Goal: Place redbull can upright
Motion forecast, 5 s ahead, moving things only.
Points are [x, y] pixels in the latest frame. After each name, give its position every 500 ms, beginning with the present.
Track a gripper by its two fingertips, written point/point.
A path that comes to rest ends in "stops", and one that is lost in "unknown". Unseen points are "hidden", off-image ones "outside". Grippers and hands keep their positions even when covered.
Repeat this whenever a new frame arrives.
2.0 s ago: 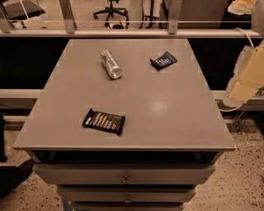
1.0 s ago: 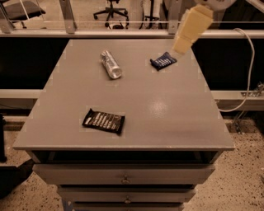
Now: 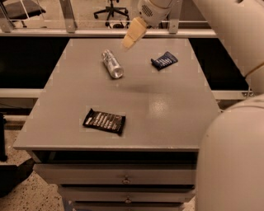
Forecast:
silver and blue Red Bull can: [112, 64] [112, 64] [112, 64] [112, 64] [112, 64] [112, 64] [112, 64] [112, 64] [112, 64] [112, 61] [112, 55]
robot gripper with yellow fingers: [124, 49]/[156, 25] [106, 49]/[143, 31] [96, 51]/[137, 36] [91, 54]/[134, 41] [87, 61]/[130, 48] [86, 68]/[128, 57] [88, 73]/[128, 61] [93, 71]/[124, 61] [100, 68]/[118, 60] [102, 64]/[115, 56] [99, 55]/[110, 46]

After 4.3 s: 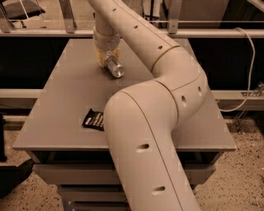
silver and blue Red Bull can: [112, 63] [112, 57] [112, 51] [115, 48] [127, 50] [139, 52] [147, 55] [153, 58] [156, 61] [155, 64] [154, 68]
robot gripper with yellow fingers: [103, 67]/[117, 59] [100, 58]/[112, 49] [98, 49]/[107, 39] [101, 43]/[108, 34] [115, 43]/[121, 35] [129, 44]/[134, 37] [137, 47]/[142, 40] [143, 51]/[148, 43] [146, 55]/[151, 47] [146, 59]/[151, 51] [146, 62]/[151, 54]

